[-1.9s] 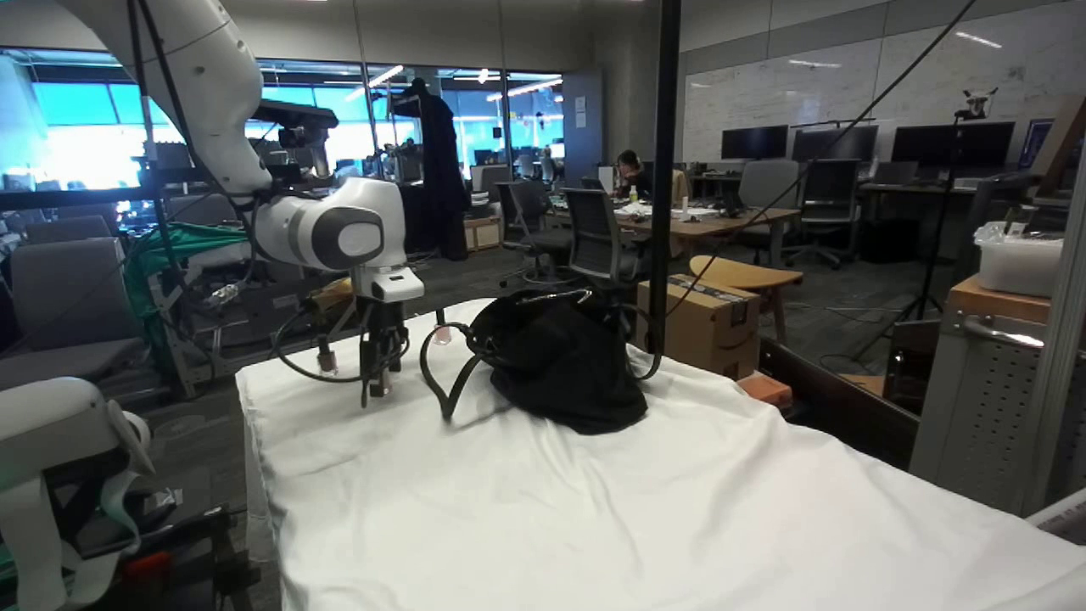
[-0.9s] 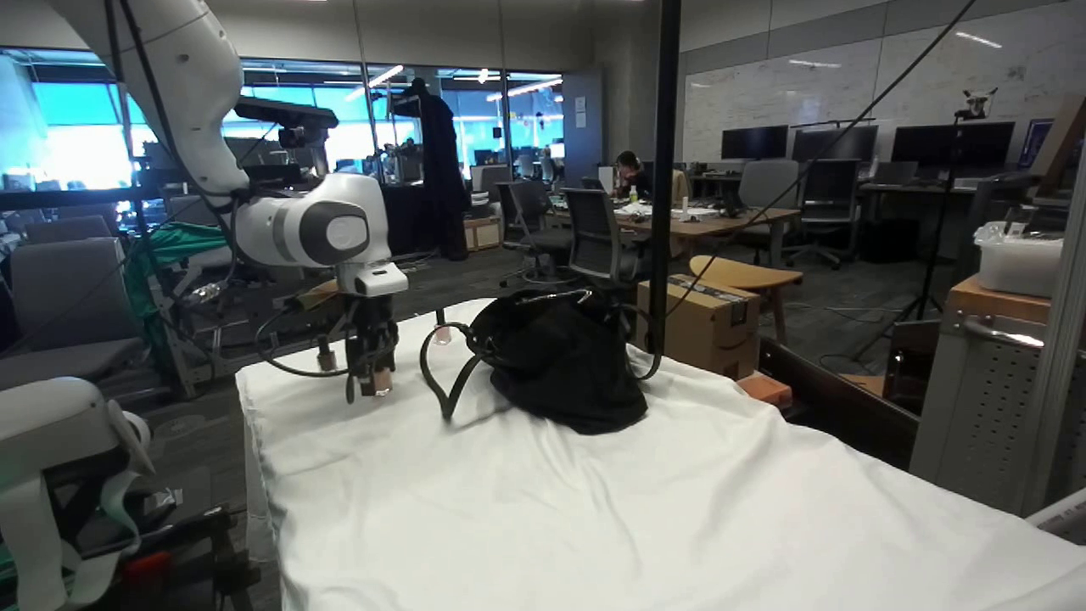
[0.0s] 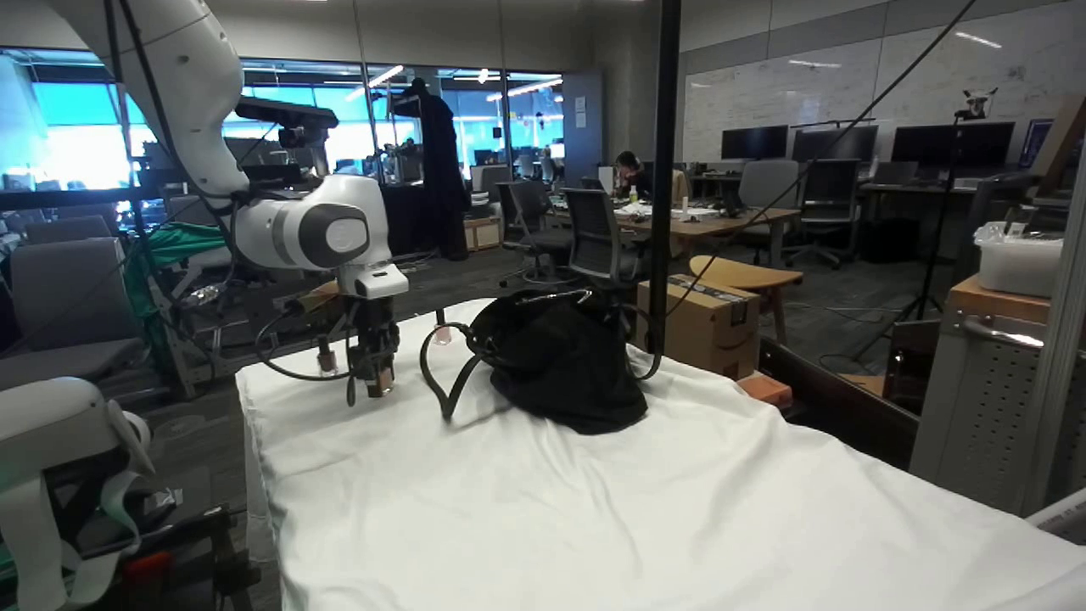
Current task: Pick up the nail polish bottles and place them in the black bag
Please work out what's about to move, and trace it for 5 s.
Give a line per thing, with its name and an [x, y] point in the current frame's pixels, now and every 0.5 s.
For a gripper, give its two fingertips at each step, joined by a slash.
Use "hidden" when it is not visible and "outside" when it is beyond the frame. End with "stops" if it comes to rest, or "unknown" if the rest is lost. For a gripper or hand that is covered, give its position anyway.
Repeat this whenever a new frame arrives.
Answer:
beige nail polish bottle: [382, 377] [382, 378] [393, 360] [421, 331] [470, 299] [509, 302] [531, 307] hidden hidden hidden hidden
gripper: [376, 394]/[389, 378] [379, 394]/[386, 384] [382, 384]/[390, 375] [419, 341]/[427, 332] [470, 312]/[477, 303] [512, 314]/[516, 305] [559, 326]/[560, 318] [576, 329]/[576, 313] [543, 320]/[540, 303] [458, 315]/[460, 299] [373, 334]/[379, 316]

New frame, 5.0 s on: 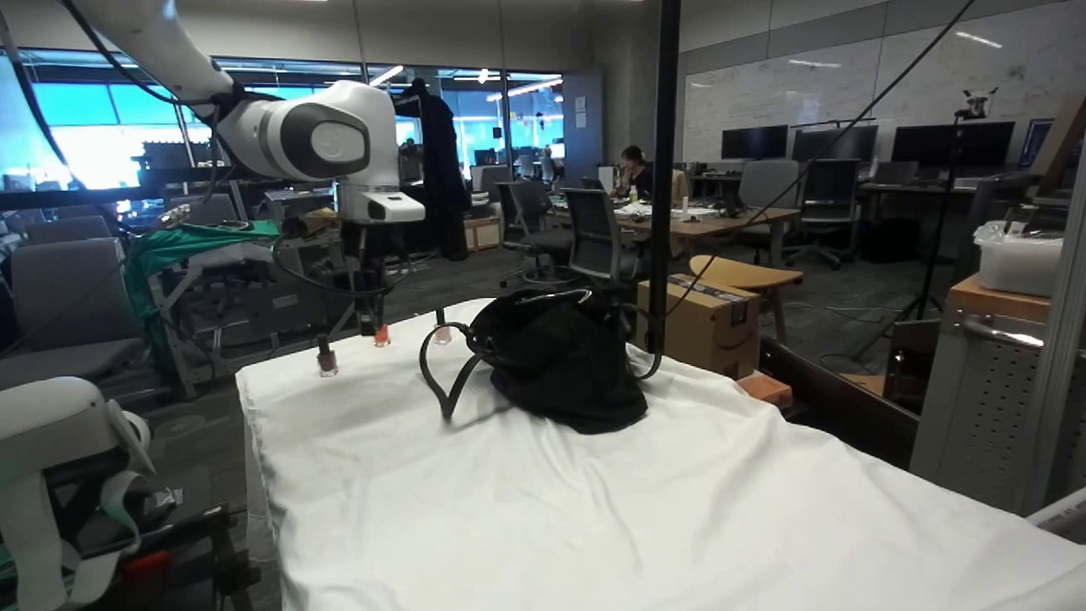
gripper: [373, 334]/[379, 316] [313, 353]/[315, 335] [293, 358]/[286, 338] [307, 361]/[299, 339] [310, 359]/[301, 337] [323, 365]/[315, 344] [333, 372]/[326, 354] [332, 372]/[324, 354] [326, 373]/[321, 361] [323, 373]/[320, 366] [337, 365]/[334, 358]

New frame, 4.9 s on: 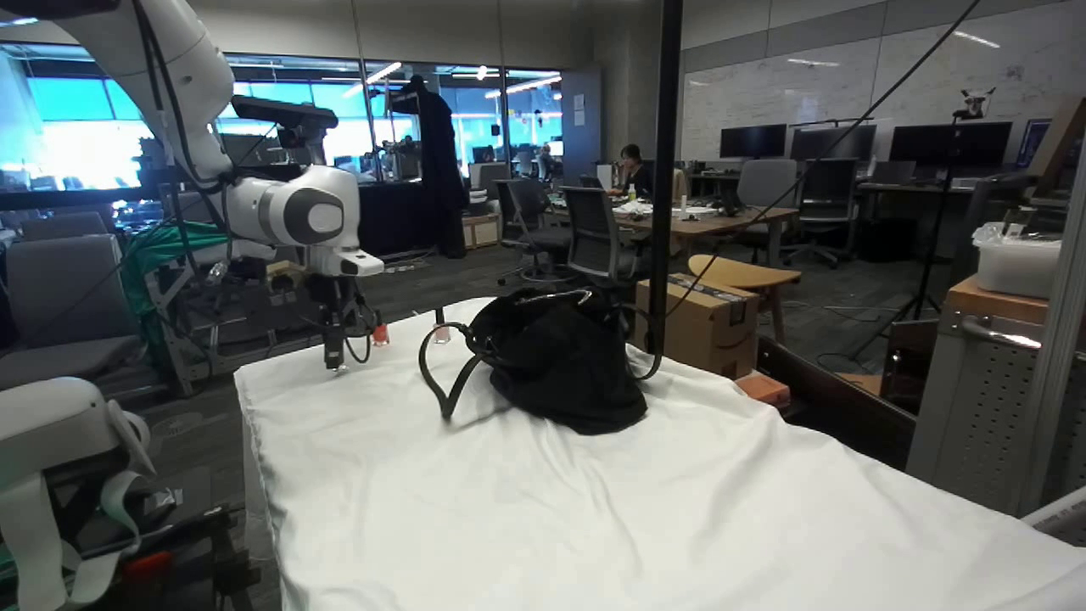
dark mauve nail polish bottle: [334, 353] [388, 332] [441, 311] [495, 295] [529, 294] hidden hidden hidden hidden hidden hidden
gripper: [333, 367]/[330, 360] [373, 346]/[370, 339] [441, 320]/[437, 314] [495, 305]/[491, 300] [540, 313]/[536, 308] [559, 316]/[551, 305] [540, 315]/[534, 304] [470, 321]/[473, 311] [414, 324]/[421, 315] [395, 322]/[399, 314] [399, 319]/[394, 311]

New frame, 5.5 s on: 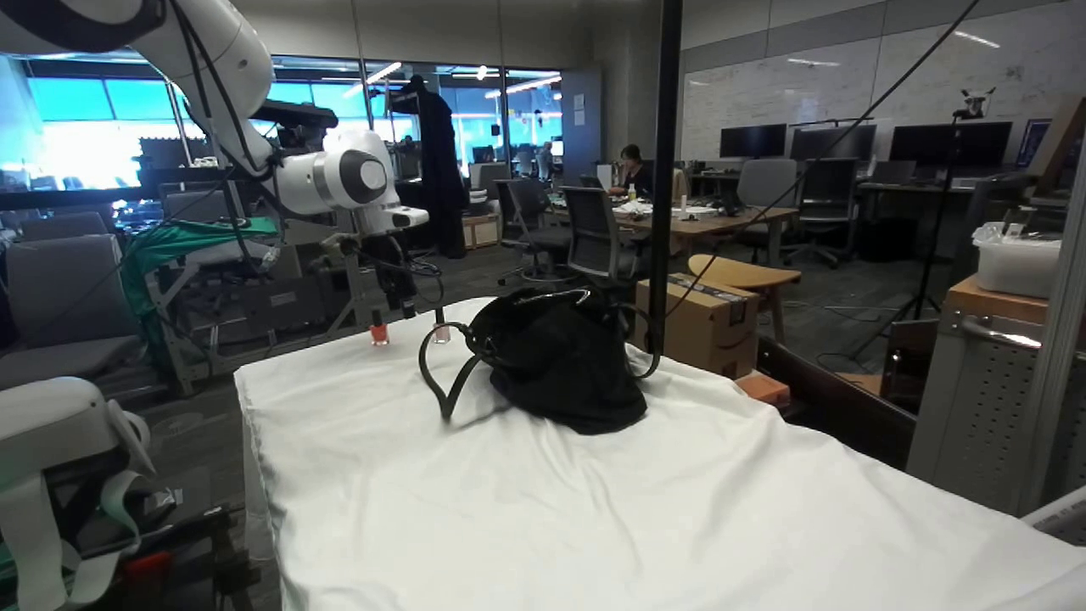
gripper: [411, 316]/[397, 309] [426, 319]/[404, 312] [437, 322]/[412, 315] [444, 325]/[417, 319] [451, 329]/[421, 325] [457, 329]/[425, 325] [459, 333]/[426, 328] [460, 335]/[427, 331] [456, 338]/[431, 335] stops

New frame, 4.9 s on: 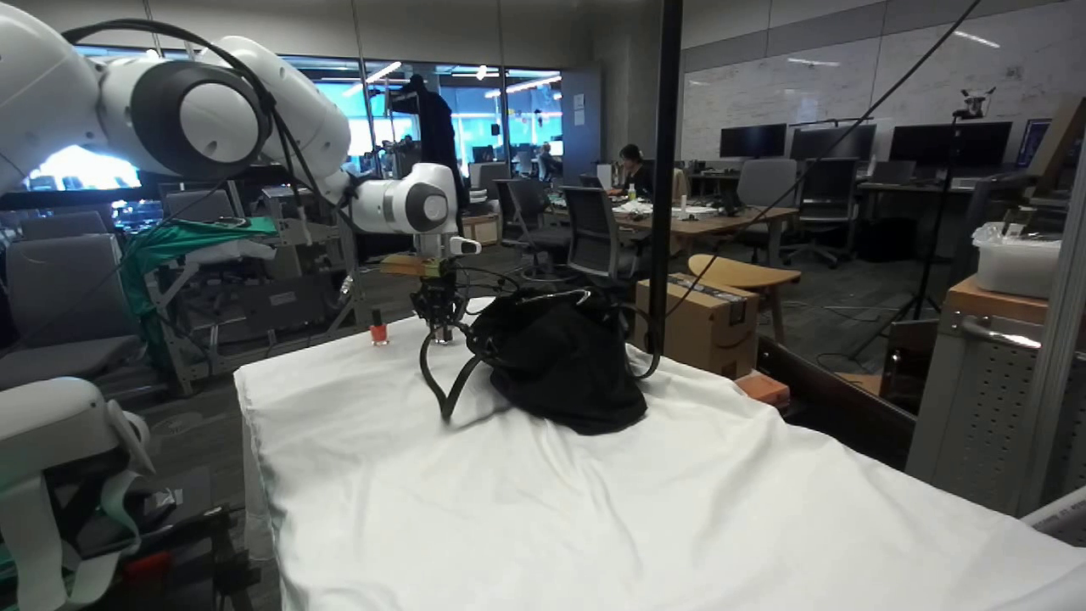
light pink nail polish bottle: [441, 328] [451, 313] [478, 290] [502, 278] [524, 275] [540, 288] hidden hidden hidden hidden hidden
gripper: [450, 339]/[436, 337] [461, 326]/[447, 324] [488, 303]/[474, 301] [514, 287]/[501, 285] [533, 282]/[521, 280] [554, 297]/[543, 295] [569, 317]/[554, 312] [570, 320]/[547, 311] [532, 317]/[513, 309] [454, 318]/[444, 311] [378, 334]/[370, 328]

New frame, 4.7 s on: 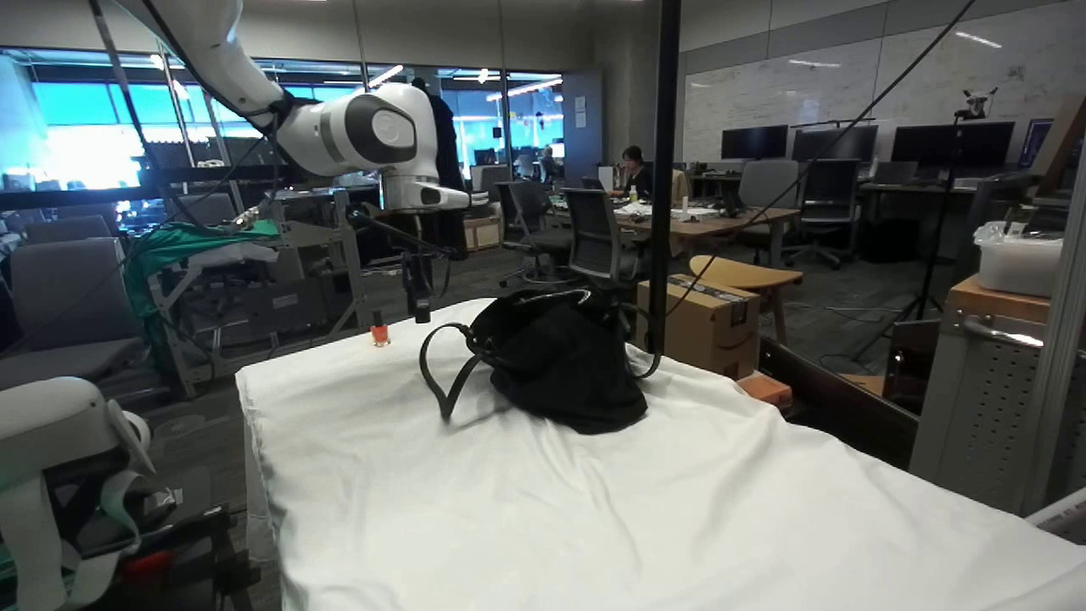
gripper: [426, 321]/[418, 315] [360, 338]/[351, 333] [338, 348]/[325, 344] [345, 350]/[327, 340] [355, 353]/[332, 339] [357, 349]/[333, 336] [362, 342]/[338, 329] [367, 338]/[342, 325] [377, 337]/[350, 326] stops

